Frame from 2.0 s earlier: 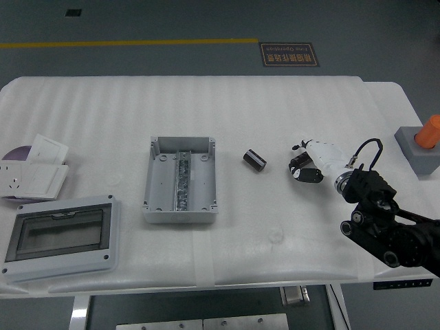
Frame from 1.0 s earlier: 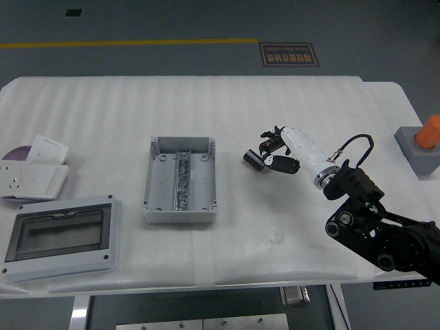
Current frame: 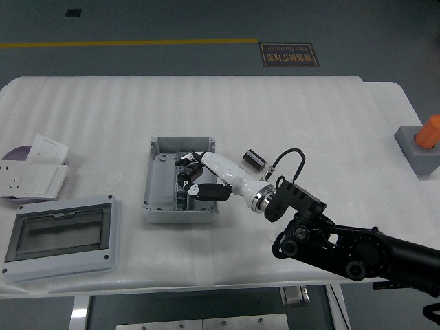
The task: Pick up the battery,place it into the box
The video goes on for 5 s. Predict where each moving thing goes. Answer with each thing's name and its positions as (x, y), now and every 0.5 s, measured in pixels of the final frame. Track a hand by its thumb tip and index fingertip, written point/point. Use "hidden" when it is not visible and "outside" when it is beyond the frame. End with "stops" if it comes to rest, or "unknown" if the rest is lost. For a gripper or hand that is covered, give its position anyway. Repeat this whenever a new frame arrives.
black cylindrical battery: (190, 174) (182, 199) stops
black cylindrical battery: (255, 160) (255, 160) (255, 160) (255, 160) (255, 160) (253, 162) (251, 164) (249, 166) (241, 164) (225, 157) (232, 184)
white five-fingered robot hand: (184, 182)/(175, 164) (180, 182)/(177, 164) (242, 144)/(241, 124) (247, 161)/(247, 144) (246, 168)/(247, 148) (247, 168)/(249, 151) (246, 171)/(248, 155) (244, 171)/(246, 155) (237, 167)/(238, 151) (222, 155)/(218, 139) (202, 153)/(194, 142)

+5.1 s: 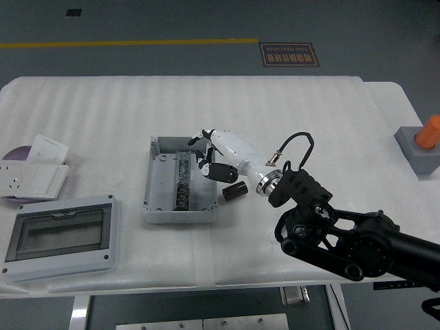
black cylindrical battery: (235, 191) (228, 179) (228, 177) (228, 177) (228, 177) (228, 178) (229, 178) (229, 178) (230, 177) (236, 174) (235, 170)
white five-fingered robot hand: (198, 153)/(188, 144) (251, 143)/(242, 136) (241, 177)/(236, 140) (234, 189)/(226, 151) (232, 191)/(224, 153) (229, 193)/(226, 166) (230, 189)/(230, 170) (232, 185)/(233, 170) (233, 183)/(233, 170) (240, 178)/(240, 165) (246, 168)/(245, 154)

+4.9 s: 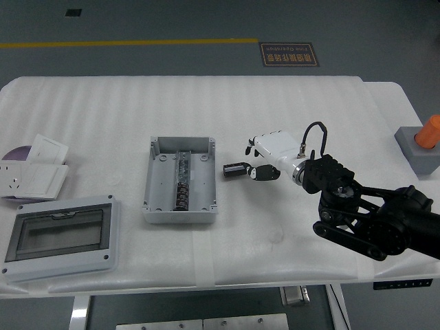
white five-fingered robot hand: (247, 168)/(247, 154) (241, 169)/(239, 156) (228, 177)/(228, 142) (225, 183)/(225, 144) (232, 181)/(233, 160) (238, 176)/(237, 163) (241, 167)/(241, 156) (244, 159)/(244, 148) (236, 170)/(238, 144) (227, 179)/(233, 139) (232, 179)/(237, 155)

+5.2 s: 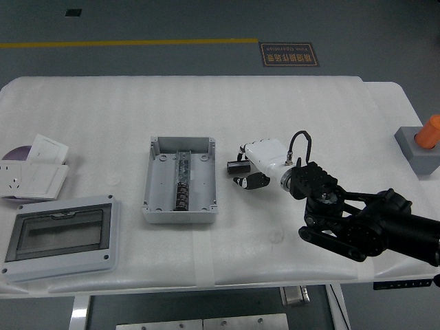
white five-fingered robot hand: (234, 179)/(239, 161) (238, 177)/(239, 164) (240, 175)/(240, 162) (247, 165)/(246, 154) (242, 157)/(245, 151) (232, 167)/(239, 148) (224, 179)/(236, 148) (230, 182)/(241, 160) (242, 177)/(244, 164) (240, 177)/(242, 163) (233, 179)/(239, 160)

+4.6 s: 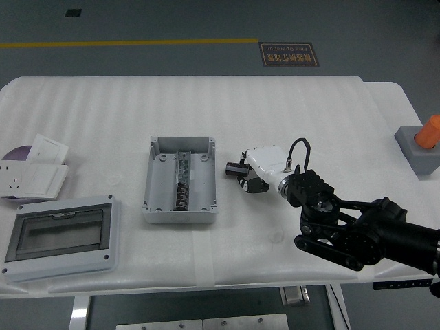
white five-fingered robot hand: (239, 177)/(242, 164) (231, 179)/(238, 159) (224, 186)/(232, 149) (225, 186)/(233, 150) (233, 177)/(236, 157) (237, 173)/(237, 160) (234, 164)/(235, 154) (225, 166)/(229, 143) (218, 176)/(226, 139) (220, 179)/(227, 151) (223, 178)/(230, 166)

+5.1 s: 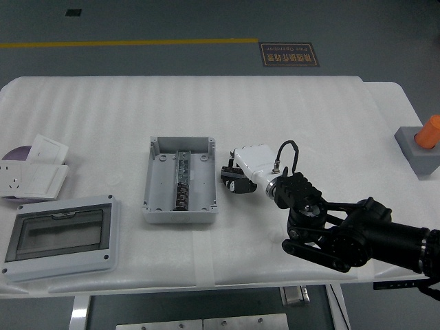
black cylindrical battery: (232, 173) (232, 173) (232, 173) (233, 160) (226, 151) (196, 167) (204, 171) (199, 170) stops
white five-fingered robot hand: (223, 178)/(230, 166) (223, 177)/(230, 165) (223, 177)/(230, 165) (230, 163)/(236, 151) (227, 156)/(231, 142) (200, 146)/(199, 142) (219, 134)/(218, 124) (264, 105)/(269, 92) (304, 85)/(311, 72) (336, 82)/(338, 71) (354, 81)/(351, 71)

